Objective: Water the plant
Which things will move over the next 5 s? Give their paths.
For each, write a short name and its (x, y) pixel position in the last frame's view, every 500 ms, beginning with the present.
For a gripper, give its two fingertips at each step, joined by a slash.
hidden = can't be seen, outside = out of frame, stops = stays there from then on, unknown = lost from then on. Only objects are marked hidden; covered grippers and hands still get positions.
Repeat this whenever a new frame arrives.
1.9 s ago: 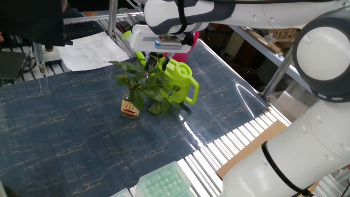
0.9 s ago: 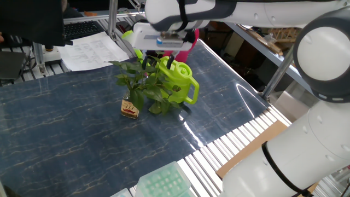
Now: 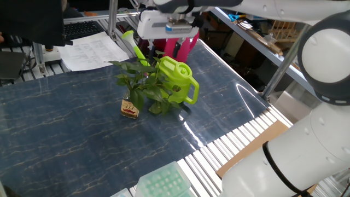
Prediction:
gripper: (173, 56)/(152, 58) (174, 50)/(154, 52) (176, 46)/(157, 49) (178, 45)/(161, 49) (178, 46)/(161, 49) (177, 45)/(159, 48) (176, 46)/(159, 49) (177, 47)/(158, 49) (177, 47)/(158, 49) (179, 45)/(162, 47) (181, 44)/(165, 47)

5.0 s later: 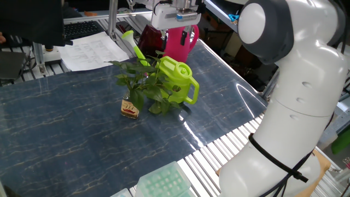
gripper: (181, 44)/(165, 47) (183, 46)/(168, 51) (184, 49)/(170, 54) (183, 51)/(169, 56) (179, 55)/(165, 60) (176, 57)/(163, 62) (176, 58)/(163, 63) (179, 59)/(166, 64) (180, 59)/(167, 64) (176, 60)/(163, 65) (175, 60)/(163, 66)

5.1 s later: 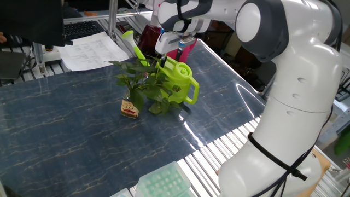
green watering can: (172, 79) (172, 79) (172, 79) (172, 78) (172, 77) (174, 75) (176, 73) (180, 71) (183, 69) (186, 69) (189, 71)
gripper: (175, 60)/(163, 65) (176, 60)/(163, 65) (176, 60)/(163, 65) (176, 60)/(163, 65) (176, 60)/(163, 65) (172, 62)/(169, 63) (175, 56)/(173, 57) (182, 52)/(179, 53) (184, 50)/(181, 51) (187, 49)/(183, 50) (189, 50)/(186, 51)

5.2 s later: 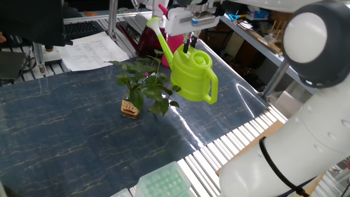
gripper: (190, 50)/(187, 51) (192, 47)/(188, 48) (191, 44)/(187, 45) (190, 44)/(186, 44) (190, 44)/(186, 44) (190, 44)/(186, 44) (192, 43)/(188, 43) (195, 40)/(191, 40) stops

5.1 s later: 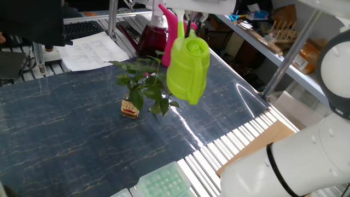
green watering can: (188, 65) (187, 65) (187, 65) (187, 65) (184, 64) (180, 65) (168, 69) (154, 77) (141, 86) (139, 88) (139, 89)
gripper: (195, 38)/(190, 38) (193, 37)/(188, 36) (193, 37)/(188, 36) (193, 36)/(188, 36) (192, 36)/(187, 36) (188, 35)/(183, 34) (174, 39)/(169, 38) (163, 46)/(157, 44) (152, 55)/(146, 53) (149, 58)/(143, 56) (150, 57)/(144, 55)

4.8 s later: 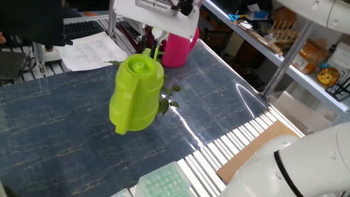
green watering can: (138, 89) (140, 89) (139, 89) (131, 93) (123, 97) (115, 101) (108, 105) (103, 106) (102, 106) (105, 102) (109, 97)
gripper: (149, 57)/(144, 55) (150, 56)/(144, 55) (150, 57)/(144, 55) (148, 57)/(142, 55) (137, 62)/(131, 60) (133, 67)/(127, 65) (127, 72)/(120, 69) (122, 74)/(116, 71) (121, 74)/(115, 72) (123, 73)/(116, 70) (129, 66)/(123, 63)

